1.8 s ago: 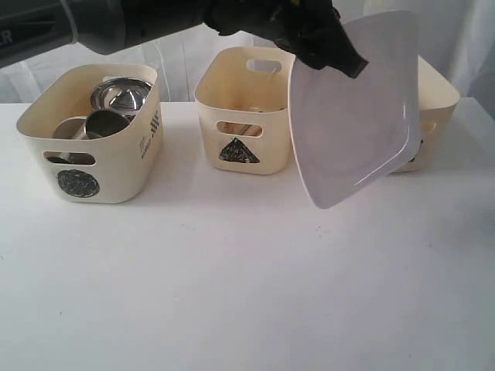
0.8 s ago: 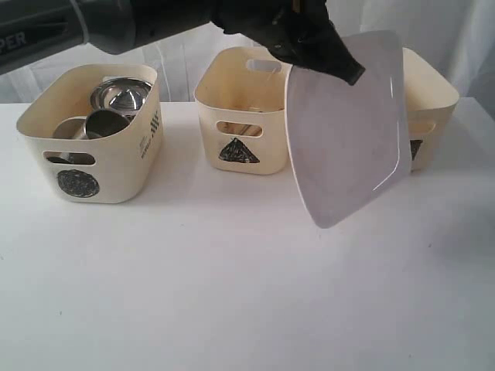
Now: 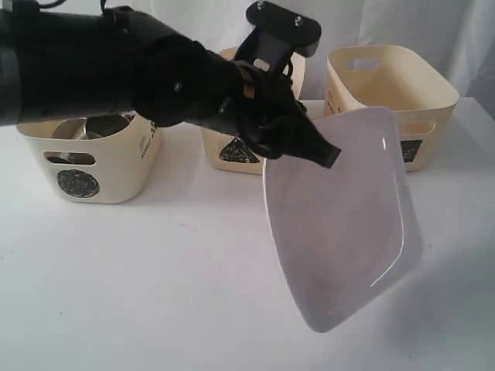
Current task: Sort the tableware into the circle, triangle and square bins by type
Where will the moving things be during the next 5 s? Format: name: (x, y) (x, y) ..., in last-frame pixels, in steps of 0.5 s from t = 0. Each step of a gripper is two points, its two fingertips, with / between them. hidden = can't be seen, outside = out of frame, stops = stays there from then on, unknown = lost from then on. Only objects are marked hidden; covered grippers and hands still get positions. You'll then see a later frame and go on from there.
white square plate: (341, 214) (362, 257) (377, 270) (379, 278) (379, 284) (377, 294) stops
robot's left gripper: (306, 124)/(314, 127) (308, 171)/(315, 174) (305, 201)/(313, 204) (300, 225)/(309, 228) (296, 234)/(306, 238) (290, 254)/(300, 258) (291, 254)/(300, 258) (280, 252)/(306, 265) (283, 199)/(311, 213) (244, 190)/(272, 207) (159, 195)/(187, 218)

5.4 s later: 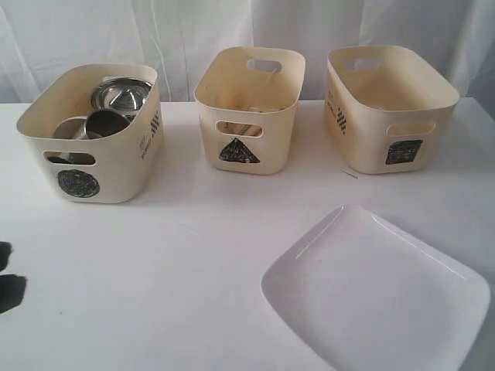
robot's left gripper: outside/(14, 279) outside outside outside (18, 344)/(20, 349) (24, 365)/(26, 369) outside outside outside outside outside

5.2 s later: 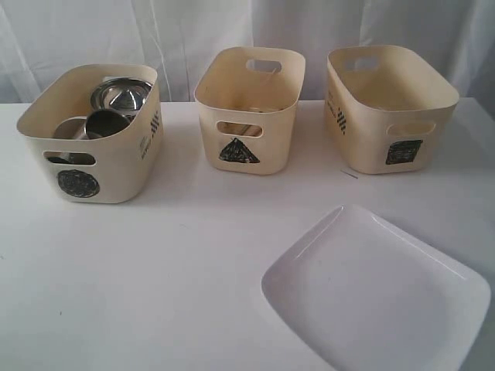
robot's right gripper: outside outside outside outside (455, 215)/outside (468, 278)/outside (456, 315)/outside (449, 335)/outside (440, 325)/(485, 366) (438, 330)/(483, 369) (437, 329)/(482, 369)

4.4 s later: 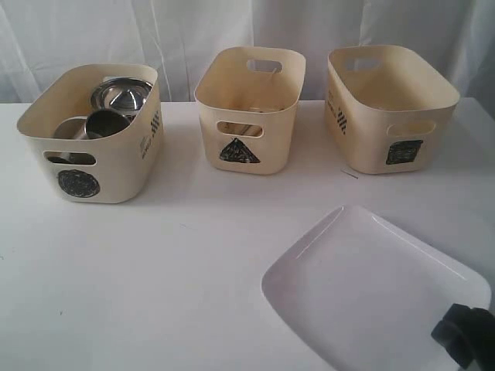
white square plate: (377, 294) (372, 292) (367, 290) (359, 286) (334, 277) (309, 268) (361, 223) (425, 143) (469, 65) (464, 10) (439, 35)
robot's right gripper: (439, 332)/outside (437, 330)/(483, 369) (425, 327)/(470, 367) (393, 312)/(434, 350) (403, 317)/(405, 319) (396, 285)/(398, 287) (448, 226)/(452, 228) outside outside outside outside

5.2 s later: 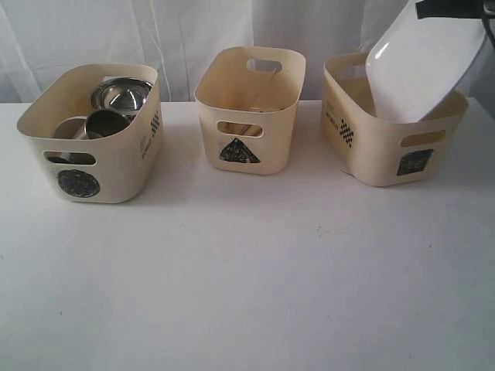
white square plate: (426, 60) (420, 63) (411, 93) stops
robot's right gripper: outside (456, 1)/(461, 0) outside outside (467, 25)/(467, 25) (476, 130)/(476, 130) outside outside outside outside outside

